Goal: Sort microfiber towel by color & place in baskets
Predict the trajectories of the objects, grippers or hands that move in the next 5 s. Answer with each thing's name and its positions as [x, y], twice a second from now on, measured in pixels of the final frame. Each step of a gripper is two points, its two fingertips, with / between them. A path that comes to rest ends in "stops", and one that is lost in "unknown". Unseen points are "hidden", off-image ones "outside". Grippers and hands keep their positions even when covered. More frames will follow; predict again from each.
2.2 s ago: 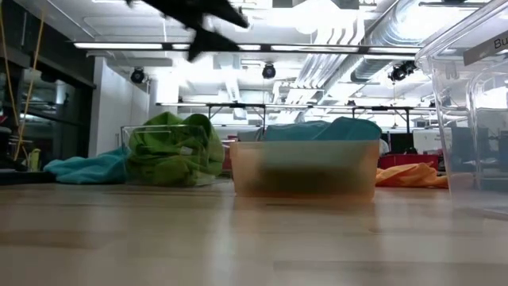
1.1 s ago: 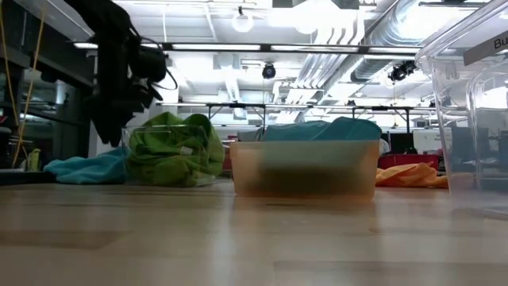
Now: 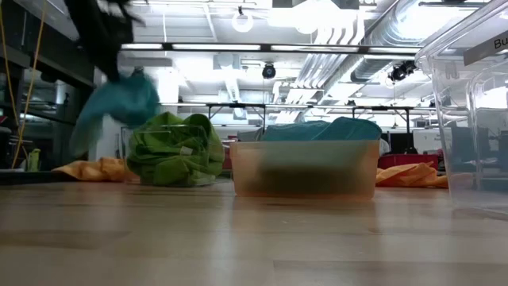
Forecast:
blue microfiber towel: [118, 105] [147, 40] [265, 27] [341, 25] [363, 68] [322, 118] [307, 144] [309, 142] [308, 135] stops
robot's left gripper: [115, 83]/[115, 83] [150, 6]/[150, 6] outside outside [354, 10]/[354, 10] [295, 69]/[295, 69] [290, 139]/[290, 139] [296, 141]/[299, 138] [288, 115]/[296, 102] [284, 79]/[287, 68] [255, 17]/[260, 2]
robot's right gripper: outside outside outside outside outside outside outside outside outside outside [385, 38]/[405, 47]

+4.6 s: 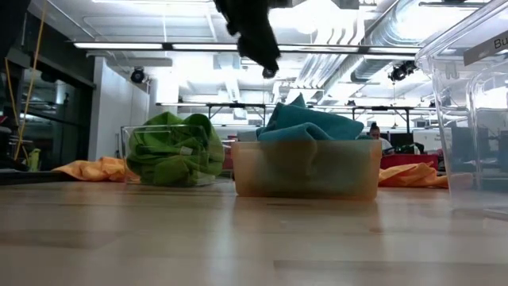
orange microfiber towel: [414, 176] [414, 176] [414, 176] [402, 164] [389, 151] [368, 125] [310, 41] hidden hidden [487, 107] hidden
robot's left gripper: [277, 71]/[278, 59] [243, 15]/[248, 1] [195, 31]/[203, 17] [186, 32]/[193, 24] [178, 28]/[185, 20] outside outside outside outside outside outside
robot's right gripper: outside [391, 58]/[411, 66] [400, 142]/[427, 145] [400, 176]/[431, 176] [421, 183]/[423, 183] [377, 81]/[378, 81] outside outside outside outside outside

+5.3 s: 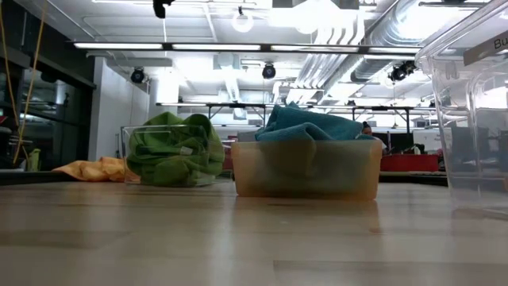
orange microfiber towel: [107, 170] [107, 170] [107, 170] [107, 170] [107, 170] [116, 163] [125, 157] [167, 105] [225, 29] [324, 9] hidden
robot's left gripper: outside outside [170, 65]/[182, 57] [130, 153]/[144, 155] [123, 158]/[137, 160] [125, 170]/[135, 172] [137, 154]/[137, 154] [165, 47]/[165, 47] outside outside outside
robot's right gripper: outside outside [389, 5]/[411, 23] [357, 37]/[379, 49] [354, 35]/[374, 48] [355, 34]/[373, 47] [356, 34]/[373, 47] [368, 1]/[381, 20] [402, 3]/[416, 18] [409, 14]/[426, 26] [420, 25]/[440, 34]

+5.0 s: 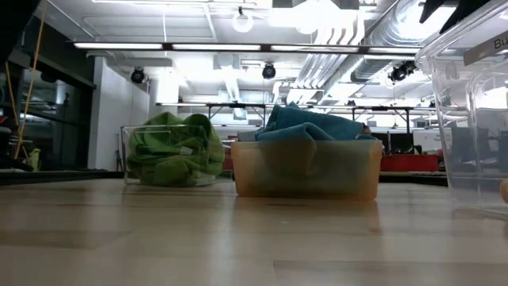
orange microfiber towel: hidden [494, 38] hidden hidden hidden hidden hidden hidden hidden [57, 78] hidden
robot's right gripper: [420, 25]/[440, 34] [421, 25]/[440, 34] [420, 25]/[439, 33] [421, 24]/[439, 35] [409, 32]/[426, 41] [408, 40]/[419, 48] [407, 41]/[418, 49] [407, 41]/[418, 49] [407, 41]/[418, 50] [404, 36]/[416, 46] [400, 19]/[416, 33]

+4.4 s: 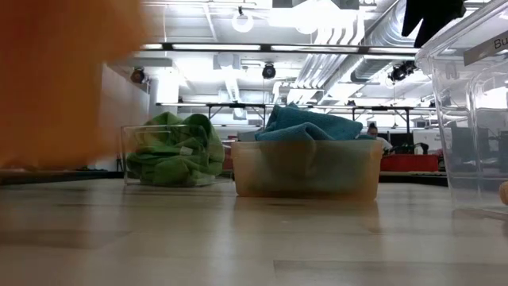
orange microfiber towel: [57, 78] hidden hidden hidden [492, 83] [490, 77] [489, 75] [489, 75] [489, 75] [489, 75] [484, 115]
robot's left gripper: outside outside outside outside outside outside outside outside outside [213, 15]/outside [214, 17]/outside
robot's right gripper: [405, 38]/[417, 47] [398, 21]/[413, 35] [412, 14]/[430, 28] [410, 15]/[428, 29] [409, 16]/[427, 29] [401, 22]/[419, 34] [409, 6]/[423, 25] outside/[439, 7] outside outside outside

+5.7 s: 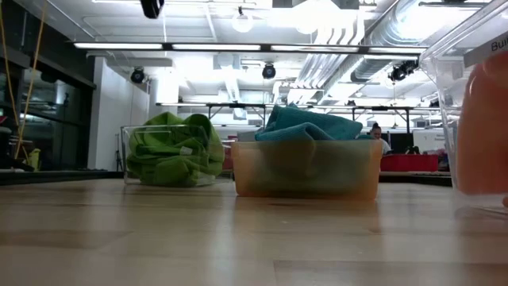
robot's left gripper: outside outside outside [165, 45]/[165, 44] [164, 60]/[164, 60] [164, 62]/[164, 62] [164, 62]/[164, 62] [162, 60]/[162, 60] [144, 83]/[144, 83] [136, 58]/[136, 58] [133, 58]/[133, 58]
robot's right gripper: outside outside outside [454, 5]/[454, 5] [446, 9]/[446, 9] [432, 9]/[432, 9] [422, 17]/[422, 17] [404, 75]/[404, 75] stops

